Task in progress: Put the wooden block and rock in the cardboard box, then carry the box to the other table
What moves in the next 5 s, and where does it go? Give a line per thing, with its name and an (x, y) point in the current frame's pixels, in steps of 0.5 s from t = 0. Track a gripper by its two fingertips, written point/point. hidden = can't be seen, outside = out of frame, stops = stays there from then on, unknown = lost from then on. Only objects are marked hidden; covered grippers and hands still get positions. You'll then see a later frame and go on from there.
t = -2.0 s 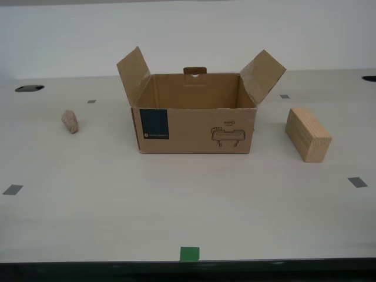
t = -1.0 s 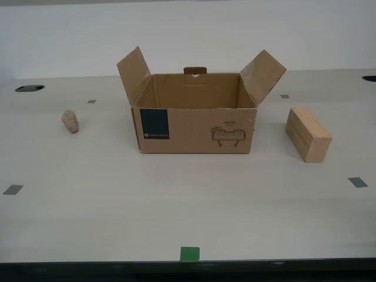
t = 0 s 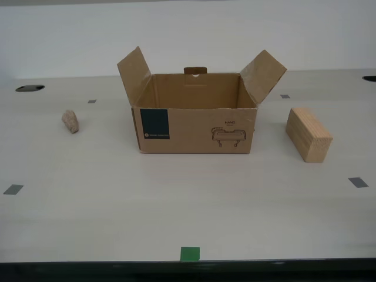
left gripper: outside outside outside outside outside outside (0, 10)/(25, 8) (0, 6)/(30, 4) (0, 19)/(41, 17) (9, 37)/(49, 36) (10, 39)/(50, 37)
right gripper: outside outside outside outside outside outside outside outside (347, 15)/(375, 23) (343, 27)/(375, 35) (328, 53)/(366, 61)

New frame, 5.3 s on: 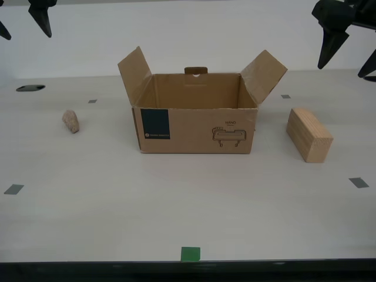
open cardboard box: (195, 109) (194, 109) (191, 109) (190, 109) (187, 110) stops
left gripper: (10, 39)/(51, 37) (9, 39)/(50, 37) (9, 39)/(49, 36) (8, 39)/(49, 36) (8, 39)/(49, 36) (8, 38)/(49, 36) (13, 47)/(53, 44) (26, 71)/(63, 67) (39, 94)/(74, 90) (48, 111)/(81, 106) (49, 113)/(82, 107)
right gripper: (320, 68)/(360, 76) (302, 93)/(339, 99) (290, 110)/(325, 114) (291, 111)/(325, 115) (294, 119)/(329, 123) (295, 121)/(330, 123) (296, 120)/(330, 121) (297, 122)/(331, 123) (297, 123)/(332, 124) stops

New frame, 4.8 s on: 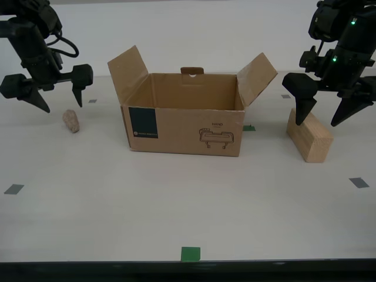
left gripper: (49, 112)/(82, 107) (49, 114)/(82, 109) (51, 118)/(83, 112) (54, 118)/(85, 112) (56, 124)/(86, 117) (56, 123)/(86, 117) (55, 123)/(86, 117) (55, 123)/(86, 118) (55, 123)/(86, 118) (57, 123)/(84, 118) (60, 122)/(81, 119)
right gripper: (297, 125)/(333, 126) (297, 126)/(333, 127) (297, 126)/(331, 127) (296, 126)/(331, 127) (293, 124)/(328, 125) (291, 125)/(325, 126) (290, 132)/(326, 131) (289, 135)/(325, 133) (289, 136)/(325, 134) (290, 137)/(325, 134) (292, 137)/(323, 132)

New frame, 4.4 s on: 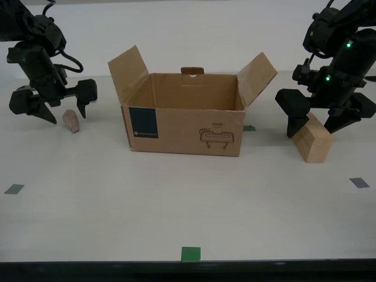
wooden block: (308, 135) (308, 135) (307, 135) (306, 135) (306, 135) (306, 135) (305, 135) (304, 134) (303, 134) (304, 123) (306, 92)
small brown rock: (70, 121) (70, 121) (70, 121) (70, 121) (70, 121) (70, 121) (67, 123) (66, 123) (66, 123) (65, 117) (59, 90)
left gripper: (56, 123)/(85, 118) (59, 123)/(82, 119) (61, 122)/(79, 119) (64, 119)/(77, 118) (65, 119)/(78, 118) (65, 119)/(78, 118) (62, 126)/(77, 124) (62, 128)/(76, 125) (62, 128)/(76, 126) (61, 121)/(75, 119) (54, 93)/(69, 92)
right gripper: (289, 137)/(325, 135) (292, 137)/(324, 133) (294, 137)/(322, 131) (296, 137)/(321, 129) (296, 137)/(320, 129) (295, 137)/(320, 129) (295, 136)/(319, 129) (294, 136)/(319, 129) (293, 136)/(318, 128) (294, 125)/(319, 118) (296, 95)/(321, 88)

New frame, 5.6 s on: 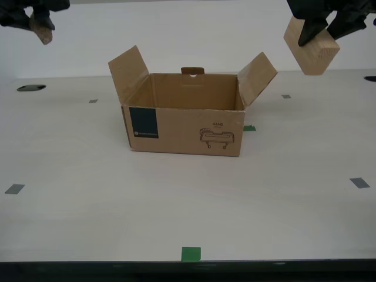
wooden block: (311, 43) (312, 7) (308, 0) (297, 0) (285, 0) (276, 0) (256, 17) (236, 34) (226, 44) stops
small brown rock: (41, 29) (53, 9) (72, 0) hidden hidden (155, 1) (162, 22) (169, 43) (173, 55) stops
left gripper: (35, 31)/(54, 29) (47, 9)/(66, 7) (65, 0)/(84, 0) outside outside outside outside outside (165, 55)/(184, 60) stops
right gripper: (300, 46)/(328, 38) (302, 9)/(330, 6) outside outside outside outside outside outside (217, 45)/(242, 41) stops

